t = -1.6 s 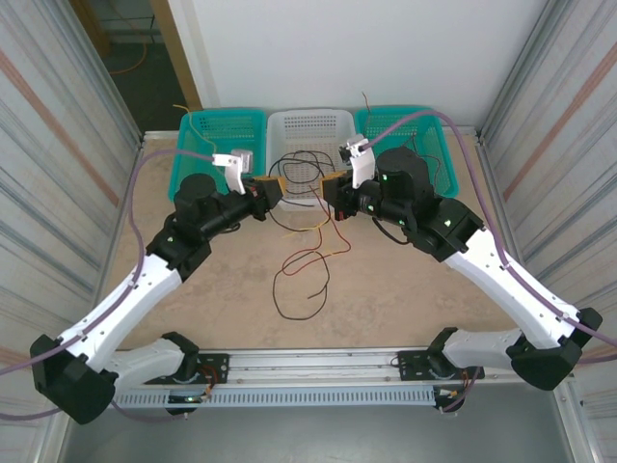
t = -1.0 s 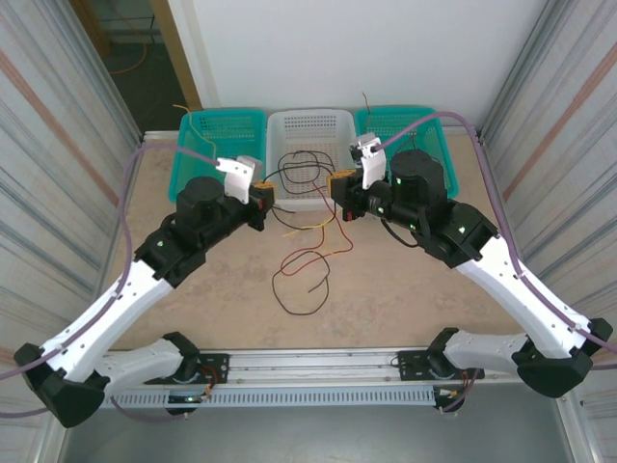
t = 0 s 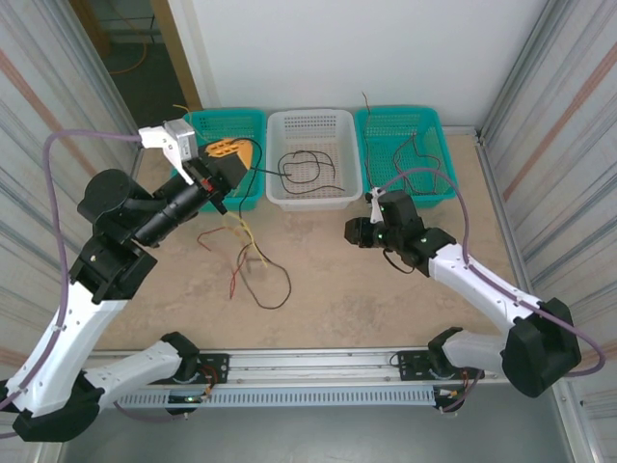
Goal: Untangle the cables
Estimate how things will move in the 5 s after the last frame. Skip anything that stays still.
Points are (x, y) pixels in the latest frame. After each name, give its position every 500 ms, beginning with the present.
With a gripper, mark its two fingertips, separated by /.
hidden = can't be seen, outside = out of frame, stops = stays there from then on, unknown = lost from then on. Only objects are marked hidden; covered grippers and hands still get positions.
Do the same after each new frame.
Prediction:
black cable: (253, 181) (267, 167) (282, 152) (287, 147) (275, 162) (276, 143) (290, 152) (305, 161) (310, 165) stops
yellow cable: (244, 234) (272, 241) (301, 248) (317, 255) stops
red cable: (228, 253) (258, 256) (288, 259) (306, 259) stops
black cable: (261, 274) (281, 275) (301, 275) (313, 277) stops
robot's left gripper: (249, 144)/(250, 145) (263, 142)/(264, 142) (265, 130)/(266, 131) (252, 106)/(253, 107) (255, 106)/(256, 107) (266, 89)/(267, 89) (289, 56)/(293, 54) (294, 118)/(310, 112) (266, 182)/(281, 181) (268, 242)/(282, 239) (278, 239)/(289, 236)
robot's right gripper: (346, 228)/(356, 228) (292, 223)/(306, 212) (291, 222)/(300, 219) (309, 252)/(316, 252) (309, 247)/(328, 246) (330, 236)/(356, 235) (338, 236)/(363, 237) (351, 233)/(375, 234) (347, 232)/(371, 234) (330, 235)/(352, 235) (328, 237)/(350, 236)

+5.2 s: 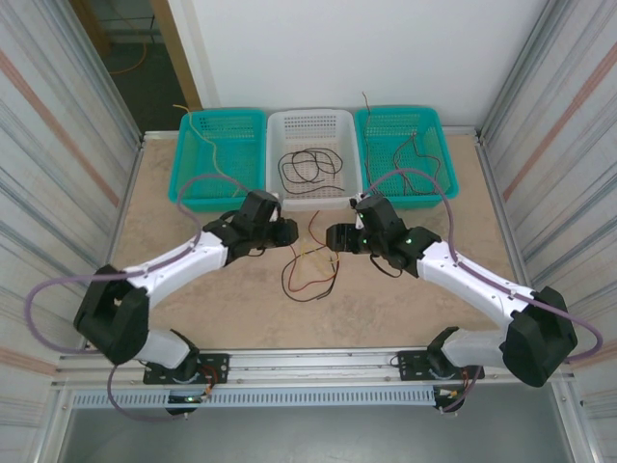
yellow cable: (315, 257) (315, 257) (315, 257) (315, 257) (315, 257) (315, 257) (315, 259) (315, 259) (314, 260) (306, 244) (294, 222)
robot's left gripper: (284, 232)/(295, 231) (306, 230)/(314, 231) (301, 237)/(309, 238) (300, 238)/(308, 238) (300, 239)/(312, 240) (297, 237)/(303, 237) (295, 242)/(304, 242) (299, 244)/(310, 244) (304, 242)/(305, 242) (303, 220)/(303, 220) (277, 204)/(278, 204)
robot's right gripper: (331, 235)/(352, 235) (341, 228)/(362, 229) (344, 227)/(365, 229) (345, 227)/(365, 229) (345, 227)/(366, 228) (352, 225)/(373, 227) (353, 225)/(374, 227) (353, 227)/(374, 229) (351, 226)/(372, 228) (325, 239)/(348, 237) (320, 231)/(338, 230)

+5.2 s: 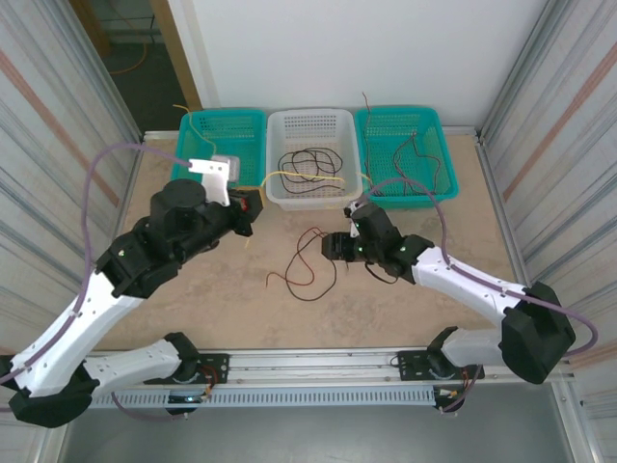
yellow cable: (297, 187) (290, 204) (272, 207) (275, 205) (274, 203) (273, 201) (272, 200) (274, 200) (330, 203) (338, 208) (311, 200)
robot's left gripper: (262, 192)/(263, 192) (249, 184)/(250, 184) (231, 176)/(232, 176) (234, 175)/(235, 176) (233, 175)/(234, 175) (232, 172)/(233, 172) (232, 172)/(233, 172) (232, 172)/(233, 172) (170, 185)/(171, 185) (152, 204)/(153, 203) (268, 158)/(297, 174)
robot's right gripper: (324, 244)/(342, 244) (335, 234)/(355, 230) (326, 215)/(345, 212) (315, 217)/(328, 214) (320, 219)/(321, 219) (315, 219)/(325, 216) (317, 217)/(322, 216) (313, 214)/(323, 212) (386, 184)/(386, 184) (413, 175)/(413, 175) (331, 130)/(332, 130)

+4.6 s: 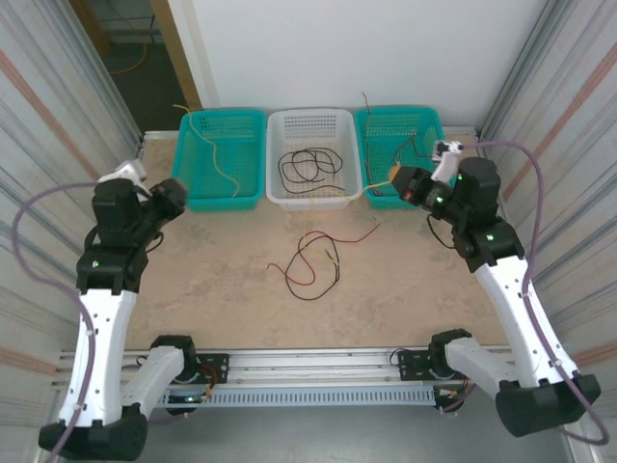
yellow cable: (336, 209) (304, 197) (272, 185) (222, 145) (201, 120) (207, 142) (209, 158) stops
robot's left gripper: (172, 190)/(181, 184) (274, 149)/(302, 168) (294, 149)/(295, 150) (218, 99)/(219, 98) (190, 88)/(192, 87) (205, 123)/(220, 118) (186, 108)/(221, 106) (238, 168)/(263, 172) (251, 268)/(276, 266) (272, 265)/(275, 265) (282, 243)/(283, 243)
robot's right gripper: (393, 171)/(394, 171) (322, 123)/(322, 123) (314, 107)/(314, 107) (338, 133)/(351, 135) (344, 186)/(355, 188) (346, 194)/(358, 197) (349, 200)/(362, 203) (336, 235)/(353, 238) (332, 242)/(348, 245) (332, 241)/(348, 244) (318, 228)/(335, 229)

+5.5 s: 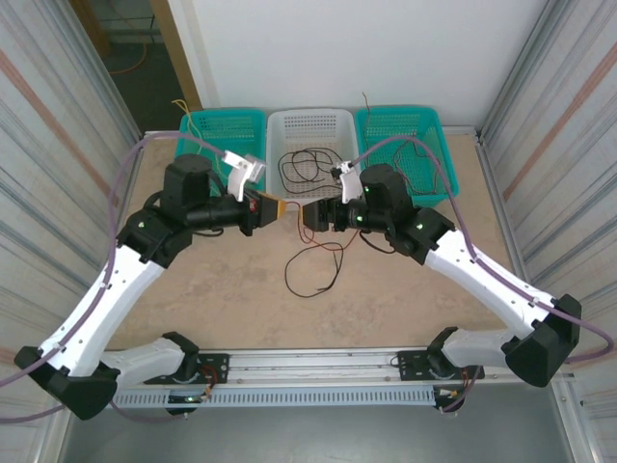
red cable: (315, 231) (305, 226) (290, 223) (290, 216) (289, 210) (288, 207) (292, 212) (334, 201) (395, 149) (421, 133) (411, 144)
robot's left gripper: (285, 205)/(285, 206) (277, 181)/(277, 182) (259, 155)/(259, 155) (257, 148)/(258, 149) (258, 147)/(258, 148) (257, 145)/(258, 146) (253, 134)/(255, 138) (238, 146)/(253, 154) (272, 190)/(285, 194) (271, 217)/(287, 220) (264, 240)/(281, 241)
robot's right gripper: (301, 211)/(319, 205) (295, 214)/(312, 205) (291, 218)/(307, 207) (287, 216)/(304, 199) (276, 213)/(294, 194) (281, 206)/(285, 201) (294, 198)/(295, 198) (328, 174)/(329, 174) (404, 115)/(405, 115) (442, 84)/(442, 85) (429, 102)/(429, 102)

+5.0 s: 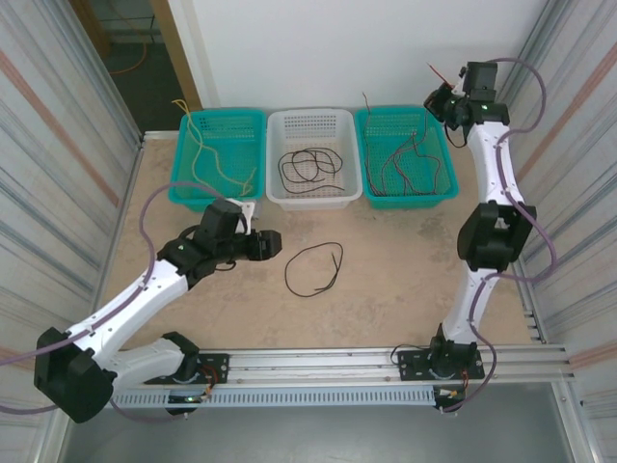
black cable: (315, 269) (315, 269) (315, 269) (315, 269) (318, 263) (314, 223) (312, 193) (314, 184) (310, 178) (296, 149) (303, 147)
robot's left gripper: (264, 241)/(281, 241) (260, 257)/(279, 256) (269, 271)/(288, 270) (281, 271)/(297, 271) (287, 263)/(295, 264) (292, 234)/(293, 234) (291, 179)/(292, 179) (286, 180)/(286, 180) (272, 176)/(272, 176) (258, 137)/(259, 137) (279, 105)/(280, 105)
robot's right gripper: (429, 102)/(429, 103) (412, 124)/(419, 132) (412, 123)/(421, 130) (358, 182)/(370, 184) (351, 212)/(363, 213) (344, 204)/(359, 205) (321, 188)/(339, 188) (333, 180)/(350, 180) (354, 168)/(371, 171) (365, 172)/(382, 176) (400, 180)/(418, 187)

